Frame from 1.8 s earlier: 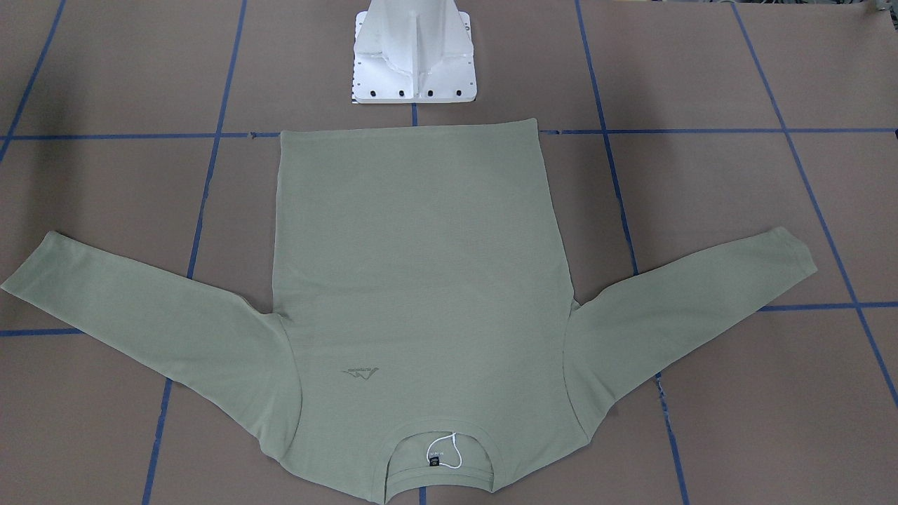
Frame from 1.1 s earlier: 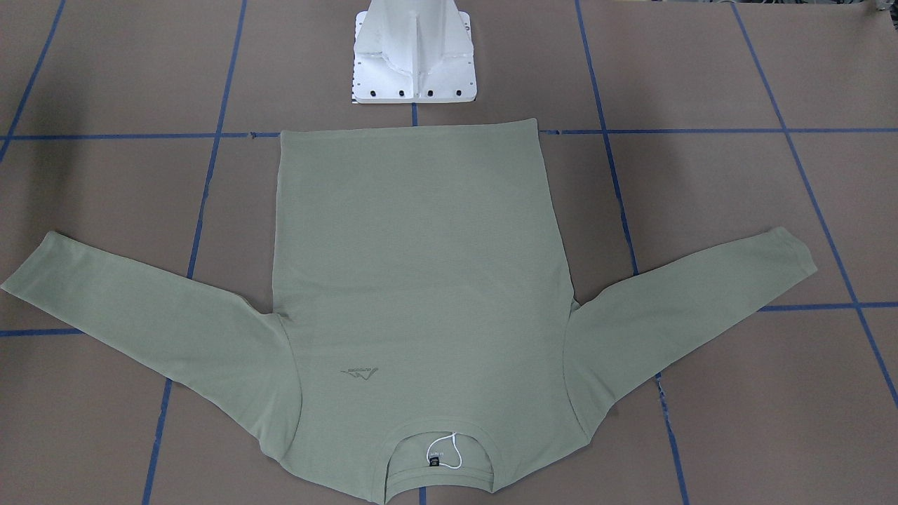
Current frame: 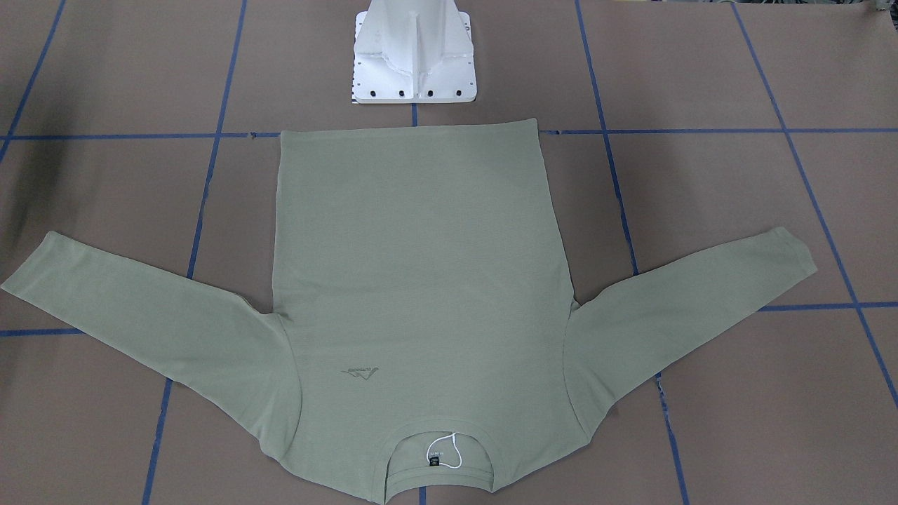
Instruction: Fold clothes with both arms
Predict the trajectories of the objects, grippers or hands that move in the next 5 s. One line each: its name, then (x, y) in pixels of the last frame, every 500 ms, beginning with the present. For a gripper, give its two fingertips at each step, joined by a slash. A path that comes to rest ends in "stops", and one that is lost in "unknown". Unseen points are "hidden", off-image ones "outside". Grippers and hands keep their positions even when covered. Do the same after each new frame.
robot's right gripper: outside (14, 277)/outside (19, 286)/outside (25, 287)/outside (24, 289)/(1, 290) (20, 287)/outside (15, 290)/(4, 290) (5, 292)/(4, 292) (3, 266)/(2, 266) (59, 261)/(57, 260) (263, 317)/(261, 315)

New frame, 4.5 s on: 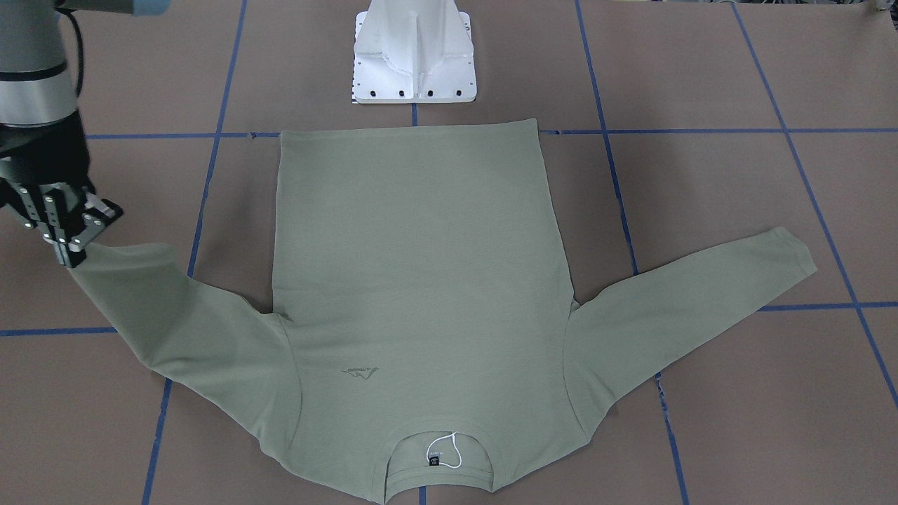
green long-sleeve shirt: (425, 314) (435, 313) (445, 312) stops
robot's left gripper: outside outside outside outside outside outside outside outside outside/(839, 217) (851, 244)/(797, 224) (819, 247)/(772, 226)
robot's right gripper: (57, 261)/(55, 260) (259, 316)/(257, 314) (408, 330)/(406, 329) (480, 318)/(478, 317) (522, 305)/(520, 305) (567, 296)/(549, 292) (601, 305)/(543, 291) (484, 345)/(406, 332) (213, 367)/(122, 380) outside outside

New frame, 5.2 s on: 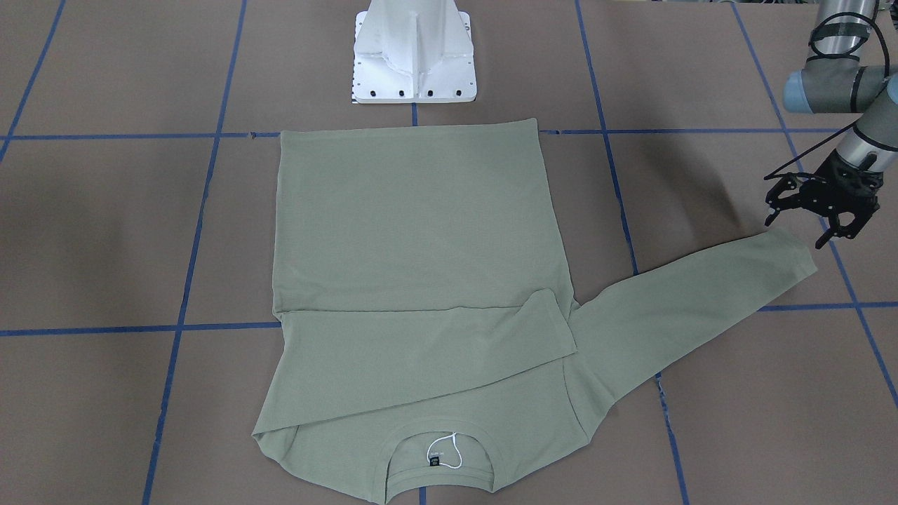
green long-sleeve shirt: (452, 310) (452, 310) (452, 310) (452, 310) (452, 310) (449, 310) (443, 311) (436, 311) (431, 311) stops
robot's left gripper: (809, 246)/(763, 224) (799, 244)/(757, 223) (794, 244)/(760, 228) (790, 243)/(764, 231) (775, 237)/(774, 236) (767, 230)/(766, 230) (774, 279)/(773, 279) (678, 315)/(677, 314) (486, 309)/(485, 309) (383, 308)/(382, 308) (334, 286)/(333, 286)

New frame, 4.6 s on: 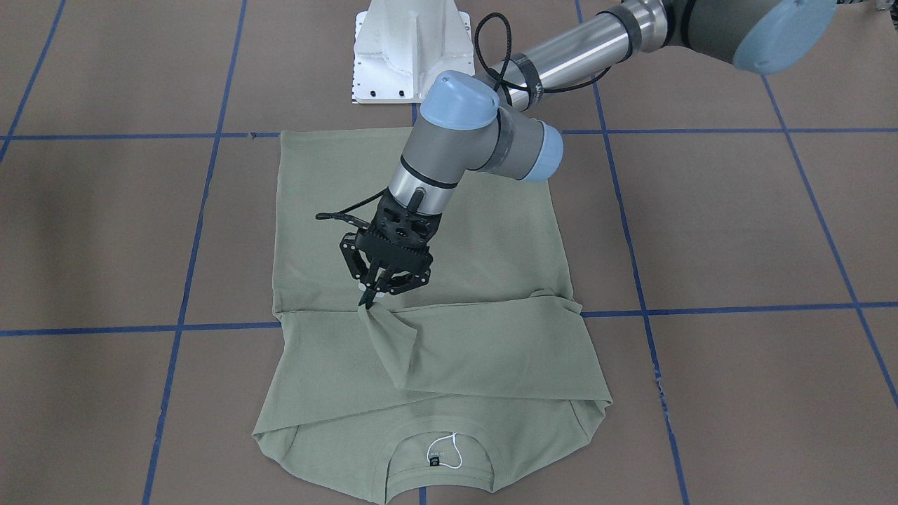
robot's left gripper: (367, 305)/(366, 305) (324, 276)/(323, 276) (314, 267)/(292, 254) (387, 310)/(338, 280) (508, 330)/(455, 301) (626, 271)/(569, 239) (669, 234)/(613, 203) stops
robot's right gripper: outside outside outside outside (55, 264)/outside (230, 277)/(162, 287) (337, 294)/(280, 299) (369, 301)/(324, 302) (367, 309)/(332, 306) (371, 317)/(343, 315) (369, 314)/(346, 313)

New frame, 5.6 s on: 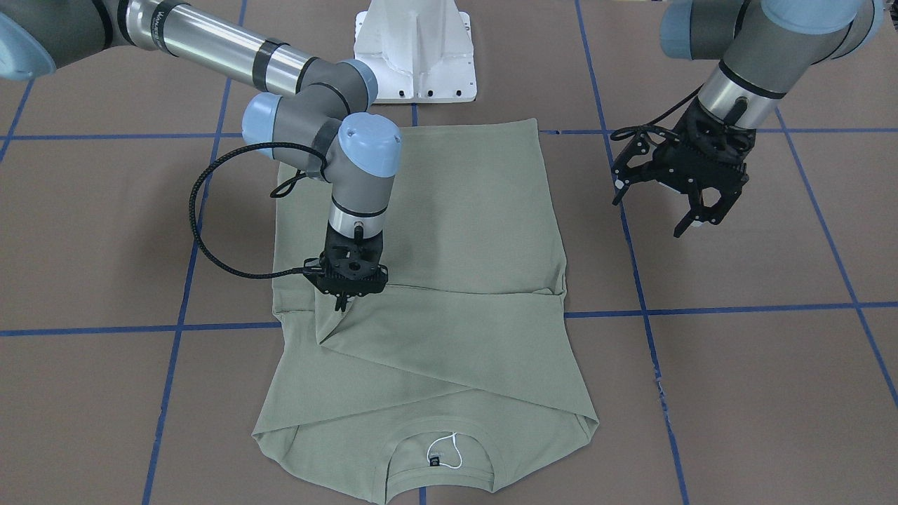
robot's left gripper: (672, 233)/(617, 204) (672, 233)/(616, 203) (671, 232)/(615, 202) (670, 228)/(614, 201) (660, 192)/(608, 171) (607, 151)/(565, 137) (567, 129)/(530, 123) (548, 128)/(519, 126) (540, 127)/(512, 125) stops
robot's right gripper: (345, 308)/(344, 308) (298, 326)/(297, 326) (278, 339)/(275, 340) (311, 319)/(262, 326) (292, 229)/(236, 234) (292, 154)/(243, 155) (293, 133)/(248, 136) stops

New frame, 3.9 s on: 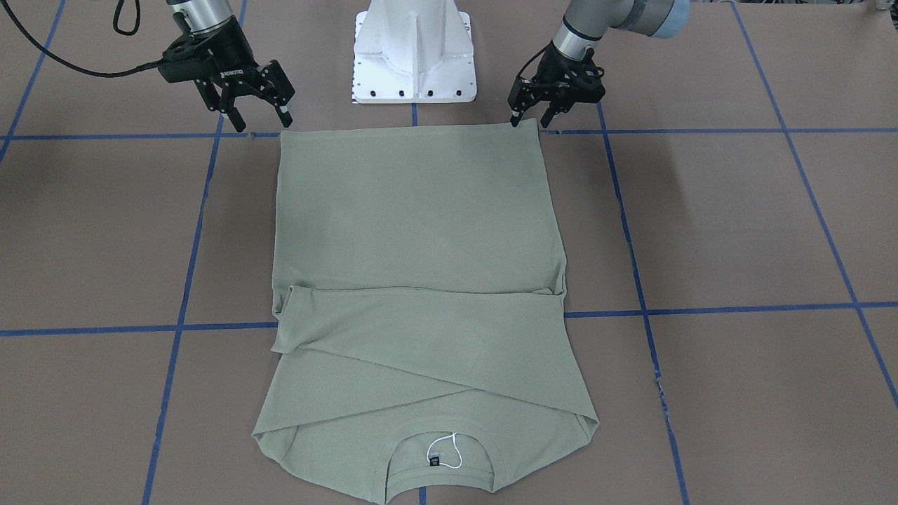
green long-sleeve shirt: (424, 309) (424, 309) (424, 309) (424, 308) (424, 307) (424, 307) (424, 306) (424, 306) (423, 302) (421, 294) (420, 286)
robot's left gripper: (541, 127)/(513, 125) (537, 126)/(511, 125) (534, 126)/(513, 125) (523, 125)/(519, 124) (514, 111)/(512, 111) (509, 102)/(507, 102) (508, 101)/(506, 101) (508, 101)/(506, 101) (508, 101)/(506, 100) (507, 98)/(506, 98) (514, 31)/(513, 31)
robot's right gripper: (289, 128)/(246, 132) (289, 128)/(246, 132) (289, 128)/(246, 132) (288, 130)/(246, 134) (291, 134)/(252, 132) (298, 145)/(261, 139) (301, 144)/(267, 139) (300, 141)/(269, 136) (297, 142)/(277, 139) (290, 137)/(288, 137) (272, 75)/(271, 75)

